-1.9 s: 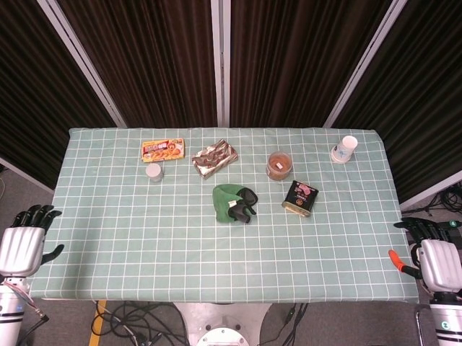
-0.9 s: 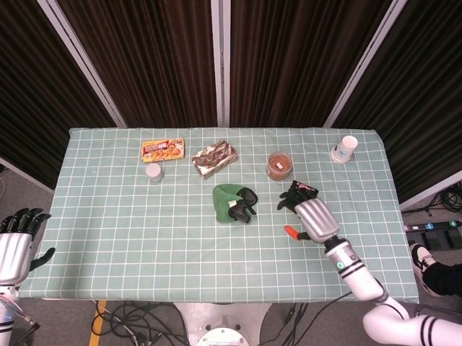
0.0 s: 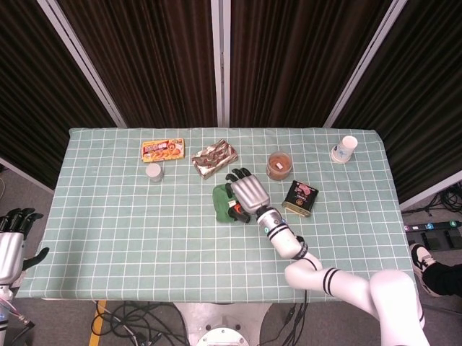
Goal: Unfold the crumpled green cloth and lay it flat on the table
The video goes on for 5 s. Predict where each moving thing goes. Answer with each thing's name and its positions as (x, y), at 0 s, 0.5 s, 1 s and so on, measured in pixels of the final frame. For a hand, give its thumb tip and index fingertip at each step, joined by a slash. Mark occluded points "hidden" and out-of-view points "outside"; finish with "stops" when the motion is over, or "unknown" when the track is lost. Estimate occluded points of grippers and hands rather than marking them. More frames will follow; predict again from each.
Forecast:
green cloth: (234, 203) (222, 204) (209, 202) (203, 192) (202, 192) (203, 191) (203, 188) (198, 176) (194, 169) (200, 192) (206, 210)
left robot hand: (48, 249)/(43, 216) (88, 225)/(83, 194) (140, 204)/(135, 178) (173, 204)/(166, 183) (178, 211)/(173, 192) (175, 213)/(172, 200) (165, 204)/(162, 198) (150, 180)/(145, 176) (145, 171)/(140, 166) (155, 207)/(152, 202) (164, 234)/(161, 230)
right robot hand: (234, 205)/(230, 196) (218, 187)/(214, 177) (207, 171)/(201, 159) (203, 167)/(196, 152) (201, 166)/(195, 151) (204, 167)/(198, 154) (215, 170)/(210, 157) (231, 169)/(225, 153) (236, 170)/(230, 155) (240, 195)/(236, 185) (248, 220)/(243, 210)

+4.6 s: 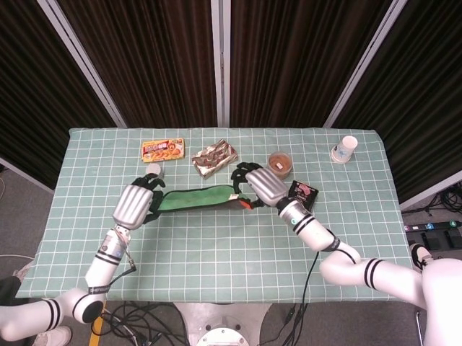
green cloth: (202, 198) (207, 213) (211, 218) (216, 223) (219, 224) (221, 225) stops
left robot hand: (157, 215)/(154, 210) (165, 239)/(163, 235) (175, 254)/(180, 232) (183, 260)/(185, 230) (176, 250)/(180, 221) (181, 240)/(186, 219) (189, 232)/(194, 219) (195, 232)/(198, 217) (200, 232)/(199, 219) (197, 234)/(200, 221) (193, 238)/(199, 223)
right robot hand: (241, 201)/(238, 192) (250, 224)/(244, 215) (253, 237)/(248, 229) (258, 250)/(251, 241) (262, 270)/(247, 237) (270, 252)/(258, 210) (279, 230)/(271, 184) (284, 227)/(277, 182) (286, 226)/(281, 180) (287, 225)/(283, 179) (287, 224)/(284, 178)

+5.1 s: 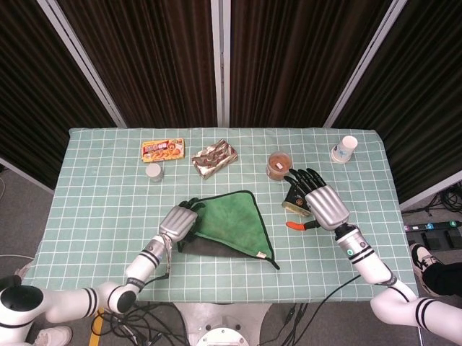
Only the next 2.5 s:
green cloth: (222, 226) (223, 231) (222, 237) stops
left robot hand: (192, 239)/(199, 224) (190, 264)/(198, 249) (193, 284)/(204, 266) (191, 283)/(202, 260) (145, 231)/(147, 206) (82, 233)/(78, 206)
right robot hand: (287, 223)/(284, 177) (287, 226)/(284, 179) (287, 228)/(283, 181) (294, 226)/(289, 180) (328, 221)/(319, 178) (365, 234)/(368, 189)

